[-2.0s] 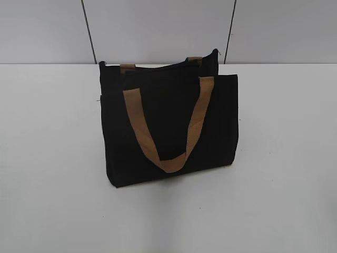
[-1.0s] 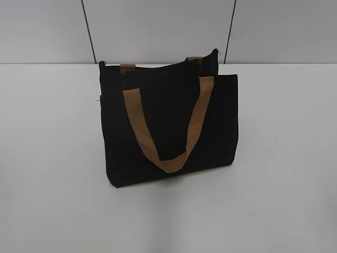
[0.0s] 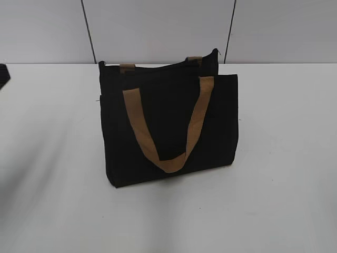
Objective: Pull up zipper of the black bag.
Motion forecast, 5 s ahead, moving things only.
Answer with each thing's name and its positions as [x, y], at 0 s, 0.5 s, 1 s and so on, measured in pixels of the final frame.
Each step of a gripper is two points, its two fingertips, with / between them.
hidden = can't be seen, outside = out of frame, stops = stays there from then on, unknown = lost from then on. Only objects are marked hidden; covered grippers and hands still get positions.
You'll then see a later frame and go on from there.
metal zipper pull with ring: hidden hidden hidden hidden hidden [97, 95] [81, 71] [104, 78] [102, 77] [100, 75] [100, 74]
robot's left gripper: outside/[6, 72] [69, 123]/[85, 129] [85, 132]/[99, 139] [100, 134]/[115, 144] [109, 134]/[120, 142] [110, 132]/[111, 133] [88, 91]/[88, 91] [70, 59]/[70, 59] [62, 49]/[62, 49] [61, 43]/[62, 43] [62, 42]/[62, 42]
robot's right gripper: outside outside outside outside outside outside outside outside outside [288, 159]/[300, 139] [171, 96]/[182, 81]

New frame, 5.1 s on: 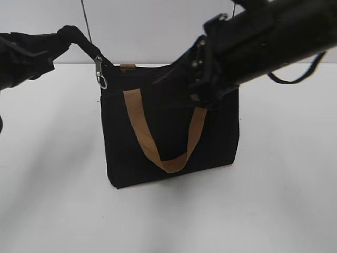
metal zipper pull with ring: [101, 73] [102, 71] [103, 70] [102, 70] [102, 70] [101, 71] [107, 69] [114, 67] [136, 69] [162, 71] [192, 67]
robot's left gripper: [62, 42]/[62, 42] [62, 36]/[63, 36] [62, 36]/[63, 36] [62, 36]/[63, 36] [62, 36]/[63, 36] [63, 42]/[63, 43] [62, 90]/[62, 90] [58, 102]/[59, 102] [56, 109]/[56, 109] [54, 111]/[54, 111] [53, 114]/[53, 114]
robot's right gripper: [144, 96]/[155, 81] [103, 104]/[115, 89] [108, 94]/[121, 81] [104, 89]/[114, 81] [103, 86]/[113, 79] [107, 81]/[107, 81] [102, 77]/[102, 77] [130, 66]/[130, 66] [148, 75]/[148, 75] [180, 72]/[180, 72] [209, 68]/[209, 68]

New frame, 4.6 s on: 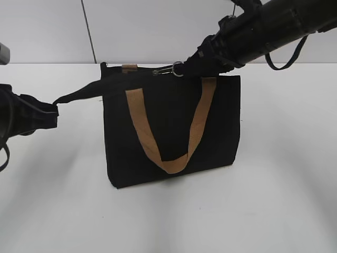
metal zipper pull with ring: [168, 71] [197, 67] [207, 66] [205, 67] [203, 69] stops
robot's left gripper: [54, 112]/[54, 112] [53, 114]/[53, 114] [53, 114]/[53, 114] [52, 116]/[52, 116] [16, 131]/[40, 132] outside outside outside stops
robot's right gripper: [186, 71]/[186, 71] [214, 67]/[214, 67] [222, 69]/[222, 69] [223, 69]/[223, 69] [220, 60]/[231, 57] [234, 60]/[247, 55] [292, 121]/[307, 110] outside outside stops

